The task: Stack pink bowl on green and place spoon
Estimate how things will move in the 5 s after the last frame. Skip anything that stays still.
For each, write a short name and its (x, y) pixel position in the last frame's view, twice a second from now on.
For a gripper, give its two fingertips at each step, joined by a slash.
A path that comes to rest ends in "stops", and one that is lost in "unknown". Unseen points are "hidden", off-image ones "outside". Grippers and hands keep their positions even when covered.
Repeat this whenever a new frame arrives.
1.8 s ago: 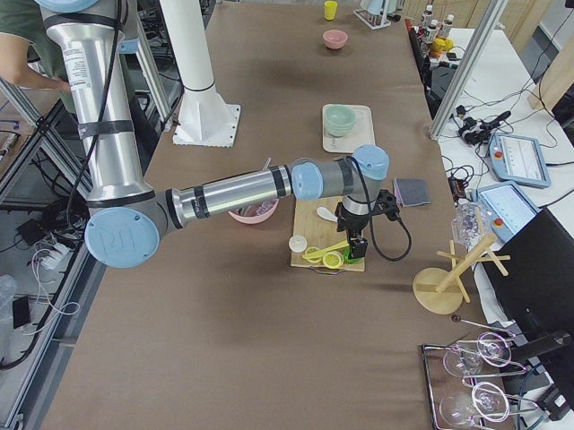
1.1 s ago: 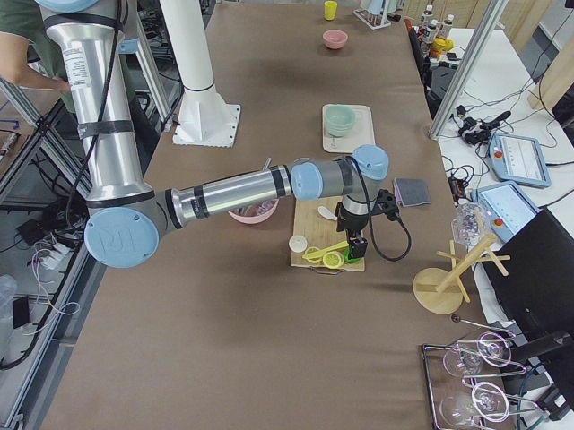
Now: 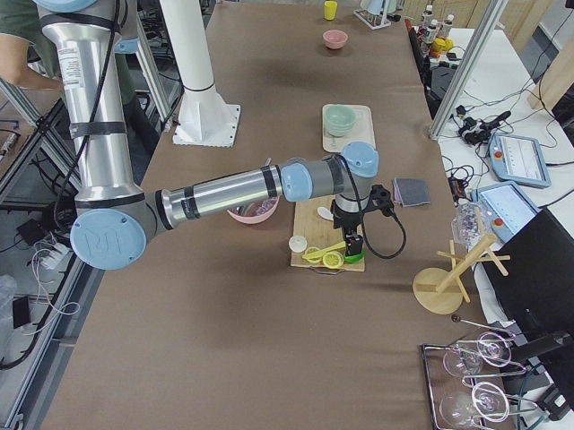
white spoon: (334, 218) (334, 218) (334, 218) (334, 218) (334, 218) (334, 218) (334, 218) (333, 216) (333, 216) (334, 214) (338, 207)
left gripper: outside outside outside outside outside outside (343, 18)/(343, 16) (345, 22)/(345, 20) (345, 25)/(345, 23) (346, 29)/(346, 26) (347, 32)/(347, 30)
right gripper: (354, 255)/(353, 250) (352, 258)/(351, 252) (353, 246)/(352, 241) (354, 234)/(353, 229) (351, 228)/(351, 223) (345, 229)/(345, 225) (344, 228)/(344, 224) (343, 225)/(344, 221) (343, 223)/(344, 220) (345, 221)/(346, 219) (350, 215)/(351, 212)

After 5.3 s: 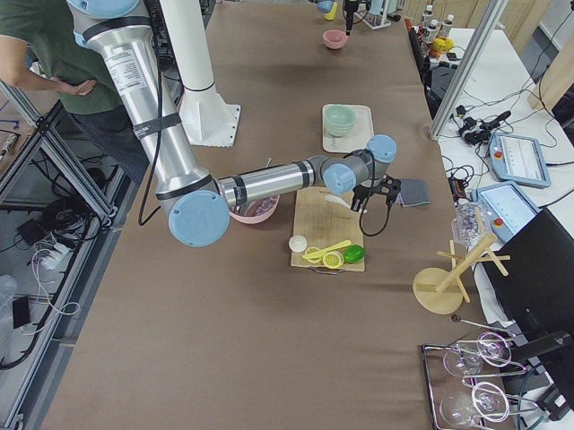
small pink bowl: (335, 39) (335, 39) (343, 46) (352, 53) (359, 64) (357, 85) (350, 97) (344, 108) (341, 113) stops
white spoon: (341, 202) (347, 197) (350, 185) (353, 172) (356, 161) (352, 158) hidden hidden hidden hidden hidden
left gripper: (348, 35)/(348, 32) (344, 37)/(344, 34) (348, 42)/(348, 39) (353, 47)/(353, 45) (358, 56)/(358, 54) (356, 75)/(356, 74) (351, 79)/(351, 76) (345, 82)/(345, 79) (345, 74)/(345, 71) (347, 59)/(347, 55) (350, 43)/(349, 40)
right gripper: (353, 211)/(354, 208) (357, 206)/(358, 203) (362, 193)/(363, 190) (366, 180)/(367, 177) (369, 168)/(370, 165) (365, 162)/(366, 159) (363, 144)/(364, 142) (361, 126)/(362, 124) (358, 120)/(359, 118) (353, 121)/(354, 118) (349, 122)/(349, 118)

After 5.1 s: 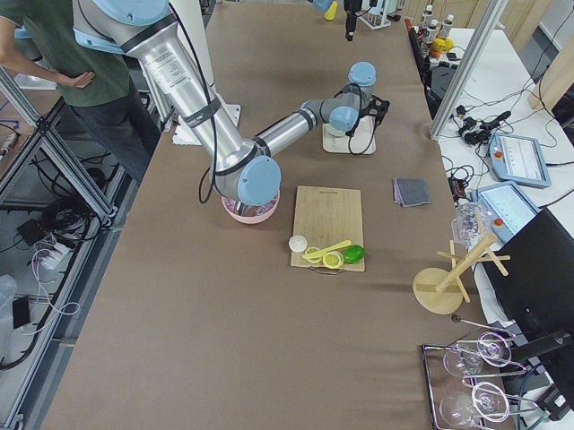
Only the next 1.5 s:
left gripper: (350, 41)/(349, 39) (349, 28)/(349, 25) (344, 21)/(344, 18) (338, 13)/(338, 12)
right gripper: (348, 122)/(349, 118) (364, 211)/(364, 207) (368, 253)/(368, 248) (370, 290)/(370, 285)

